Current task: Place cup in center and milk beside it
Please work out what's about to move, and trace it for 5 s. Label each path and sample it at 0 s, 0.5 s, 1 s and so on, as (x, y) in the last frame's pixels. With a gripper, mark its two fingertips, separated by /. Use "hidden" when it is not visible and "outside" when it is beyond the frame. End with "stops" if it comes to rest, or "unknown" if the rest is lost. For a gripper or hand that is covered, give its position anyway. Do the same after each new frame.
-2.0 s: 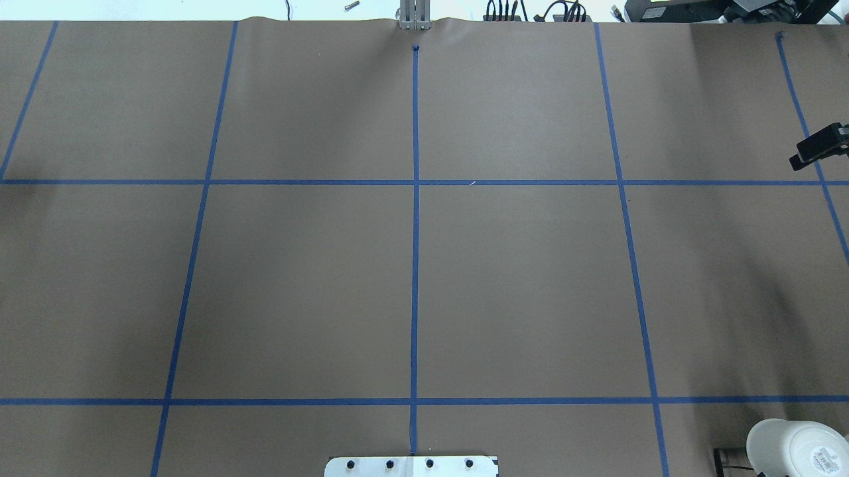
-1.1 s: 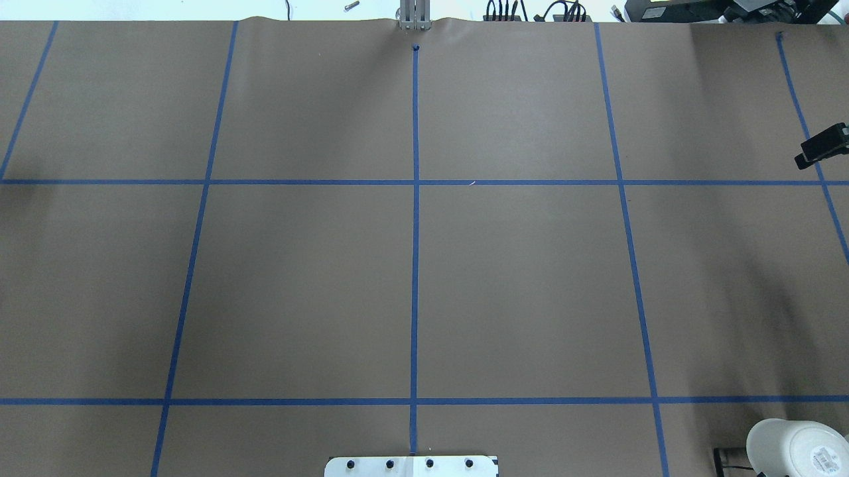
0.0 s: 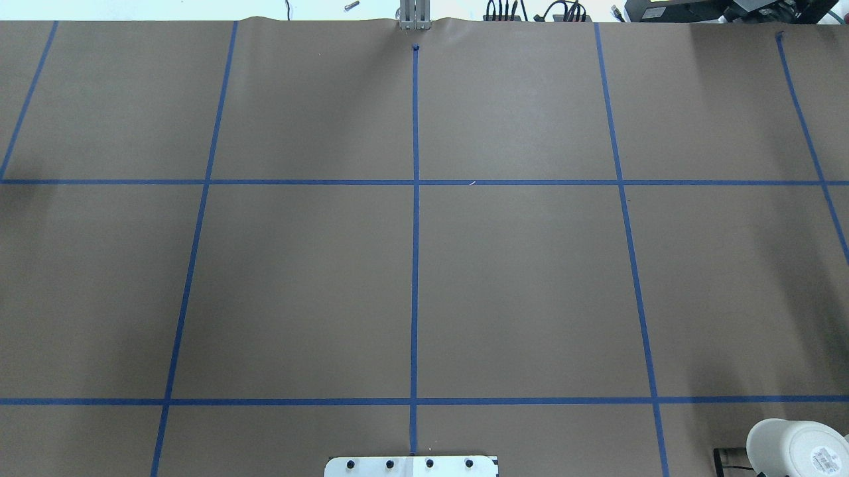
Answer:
white mug: hidden hidden hidden hidden hidden hidden (844, 182) (786, 151) (638, 136) (505, 148) (428, 162)
robot's right gripper: outside outside outside outside outside outside outside (832, 137)/(835, 136) (654, 110)/(655, 109) (524, 137)/(526, 136) (443, 142)/(445, 141)

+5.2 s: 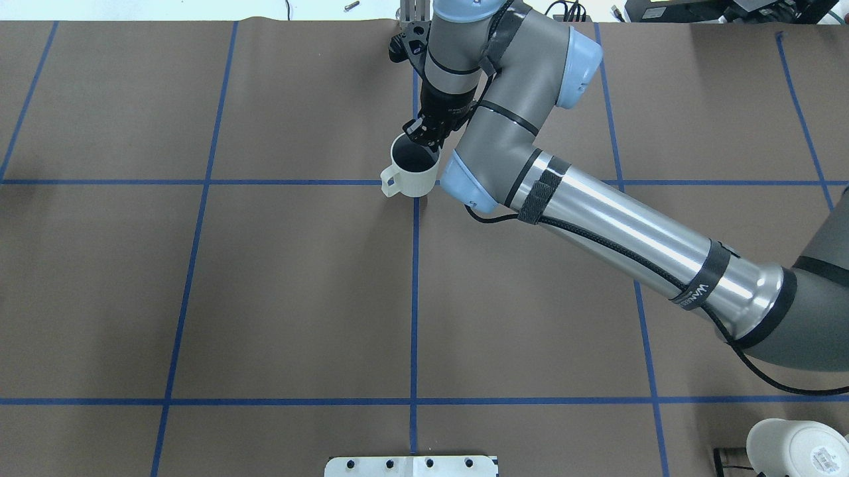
robot's right gripper: (435, 148)/(437, 147) (436, 159)/(438, 157) (436, 164)/(438, 163) (422, 162)/(443, 151) (487, 119)/(529, 103) (572, 123)/(613, 109) (590, 130)/(632, 116) (612, 135)/(654, 123) (768, 135)/(816, 128) outside outside

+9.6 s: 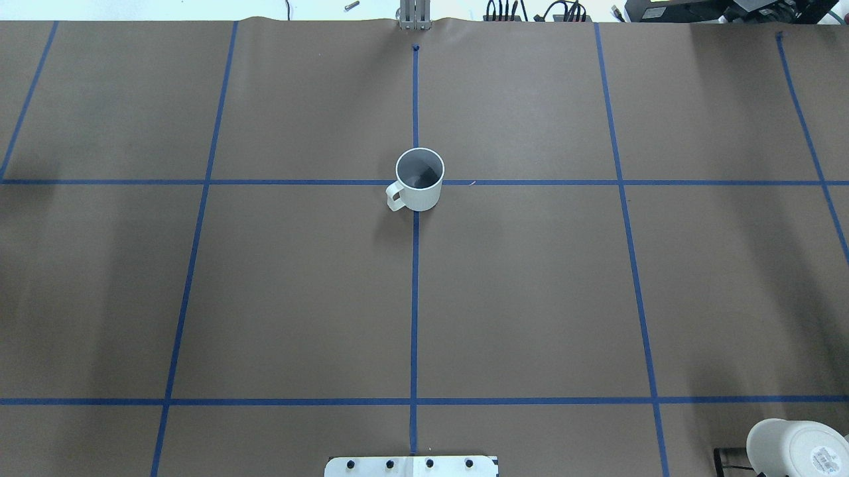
blue and white milk carton: hidden hidden hidden hidden hidden (17, 156) (115, 122) (263, 132) (340, 137) (355, 134) (361, 133)
robot's left gripper: outside outside outside outside outside outside (68, 80)/(106, 81) (240, 105)/(277, 105) (323, 113)/(357, 111) (334, 111)/(367, 110) (342, 110)/(375, 109)

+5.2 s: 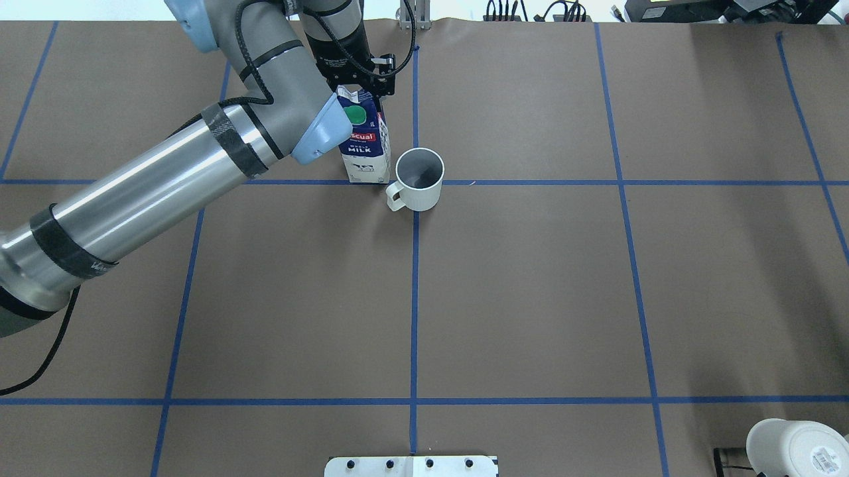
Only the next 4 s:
robot's left gripper: (342, 111)/(378, 110) (333, 90)/(387, 88) (262, 67)/(319, 63) (109, 78)/(168, 83) outside outside outside outside outside

